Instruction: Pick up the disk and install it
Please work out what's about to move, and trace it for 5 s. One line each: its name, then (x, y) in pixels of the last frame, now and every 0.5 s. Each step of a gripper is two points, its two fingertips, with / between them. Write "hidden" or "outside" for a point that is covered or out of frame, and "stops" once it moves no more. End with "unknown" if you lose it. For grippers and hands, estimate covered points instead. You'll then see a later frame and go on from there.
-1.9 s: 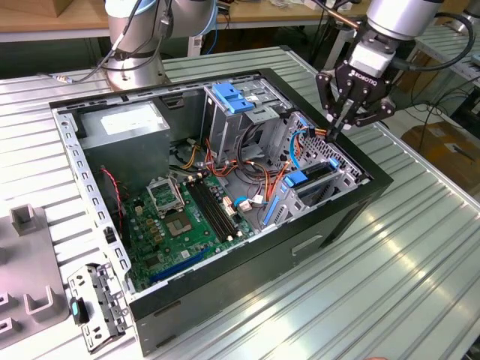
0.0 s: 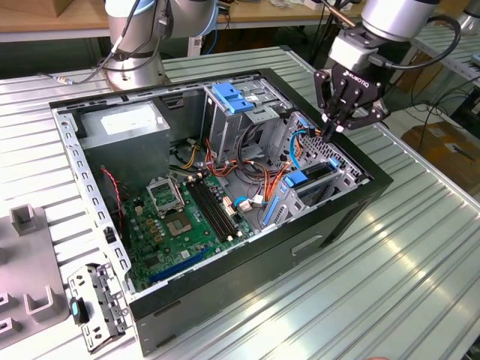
multicolored power cable with black connector: (313, 138) (313, 138) (313, 138) (312, 139) (311, 139) (310, 142) (309, 144) (308, 147) (307, 149) stops
gripper: (327, 133)/(330, 136) (326, 134)/(329, 136) (326, 134)/(329, 136) (327, 136)/(330, 138) (324, 138)/(328, 140) (327, 143)/(330, 146) (324, 147)/(327, 149) (322, 152)/(325, 154) (318, 154)/(321, 157) stops

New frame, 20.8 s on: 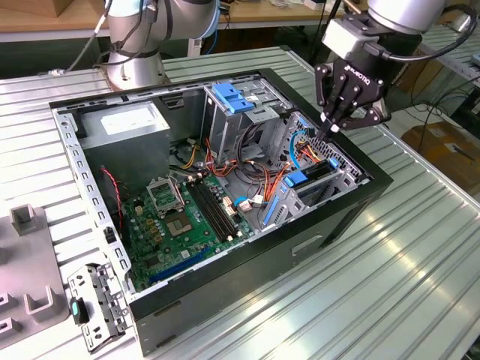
gripper: (326, 135)/(326, 135) (320, 131)/(320, 131) (314, 125)/(314, 125) (314, 127)/(315, 127) (314, 129)/(317, 131) (314, 129)/(321, 134) (314, 129)/(321, 134) (314, 128)/(320, 133) (313, 126)/(319, 131) (314, 128)/(320, 132) (314, 130)/(320, 135)

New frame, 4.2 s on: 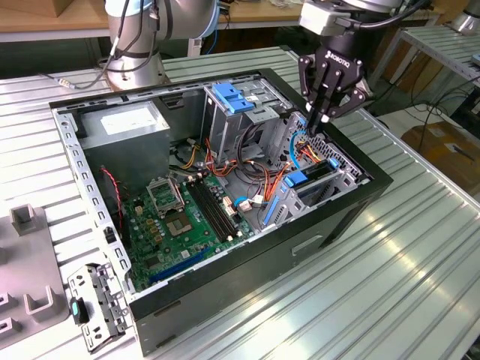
gripper: (313, 126)/(319, 131) (314, 130)/(320, 134) (313, 130)/(319, 134) (313, 128)/(320, 132) (313, 126)/(319, 130) (310, 124)/(316, 128) (311, 128)/(317, 132) (310, 132)/(316, 136) (311, 134)/(314, 136) stops

